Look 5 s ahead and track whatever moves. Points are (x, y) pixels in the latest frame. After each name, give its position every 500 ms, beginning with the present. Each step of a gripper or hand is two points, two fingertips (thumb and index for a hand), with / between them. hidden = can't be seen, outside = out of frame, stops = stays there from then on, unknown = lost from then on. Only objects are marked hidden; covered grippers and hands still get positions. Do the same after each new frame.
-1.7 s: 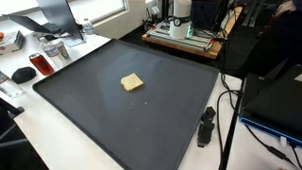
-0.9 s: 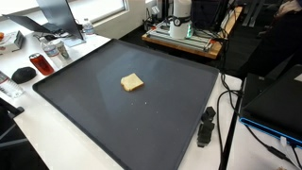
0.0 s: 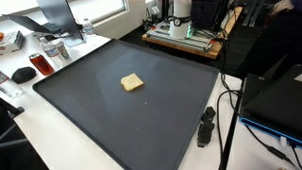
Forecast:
human hand: outside (230, 3)/(223, 5) (223, 2)/(217, 3) (216, 0)/(210, 1) (213, 0)/(207, 0) (238, 5)/(227, 5) (247, 17)/(234, 17) outside outside outside (290, 10)/(280, 12)
gripper: outside outside outside outside outside outside outside outside outside (160, 11)/(166, 12) (139, 47)/(143, 49)

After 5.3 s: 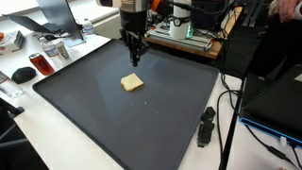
human hand: (291, 15)/(282, 19) (298, 20)/(290, 23) outside outside outside (256, 2)/(243, 11) (233, 2)/(227, 8) outside outside outside outside
gripper: (133, 58)/(136, 61) (135, 69)/(137, 73) (138, 71)/(140, 75) (140, 73)/(142, 77) (134, 77)/(137, 81) (118, 74)/(121, 77) (106, 73)/(108, 76) (104, 73)/(106, 76) (102, 74)/(104, 76) (101, 72)/(102, 73) (105, 64)/(106, 64)

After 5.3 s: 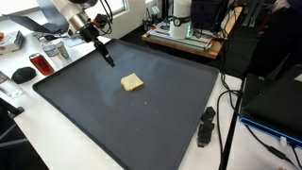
gripper: (111, 62)/(112, 62) (119, 57)/(120, 56) (122, 56)/(123, 56) (127, 57)/(127, 58) (130, 56)/(132, 57) (133, 56)/(135, 57) (137, 59)/(139, 61) (138, 66)/(141, 68) (136, 71)/(139, 73) (136, 76)/(139, 78) (136, 79)/(139, 81)

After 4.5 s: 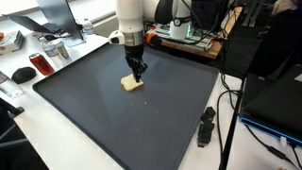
gripper: (136, 76)/(139, 78) (136, 79)/(139, 81) (136, 80)/(139, 82) (136, 80)/(139, 82) (136, 80)/(139, 82) (136, 80)/(139, 82) (136, 80)/(139, 82) (136, 79)/(138, 81) (133, 76)/(135, 78) (133, 70)/(136, 72) (133, 65)/(135, 67)

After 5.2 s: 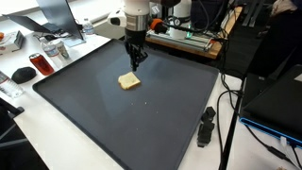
human hand: outside outside outside outside (298, 7)/(289, 14) (285, 12)/(267, 22) (269, 8)/(254, 15) (254, 3)/(243, 7) outside outside outside
gripper: (133, 64)/(136, 67) (136, 65)/(139, 68) (135, 71)/(137, 75) (133, 76)/(135, 80) (130, 80)/(132, 83) (124, 81)/(127, 84) (120, 79)/(123, 82) (117, 78)/(118, 80) (116, 77)/(117, 78) (119, 76)/(120, 77) (120, 70)/(121, 70)

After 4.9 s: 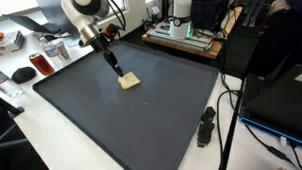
gripper: (120, 72)/(120, 72) (124, 64)/(125, 64) (132, 57)/(133, 57) (136, 54)/(136, 54) (136, 54)/(137, 55) (136, 54)/(138, 55) (135, 52)/(138, 54) (136, 57)/(139, 59) (130, 65)/(133, 67) (126, 72)/(128, 74) (124, 77)/(127, 79)

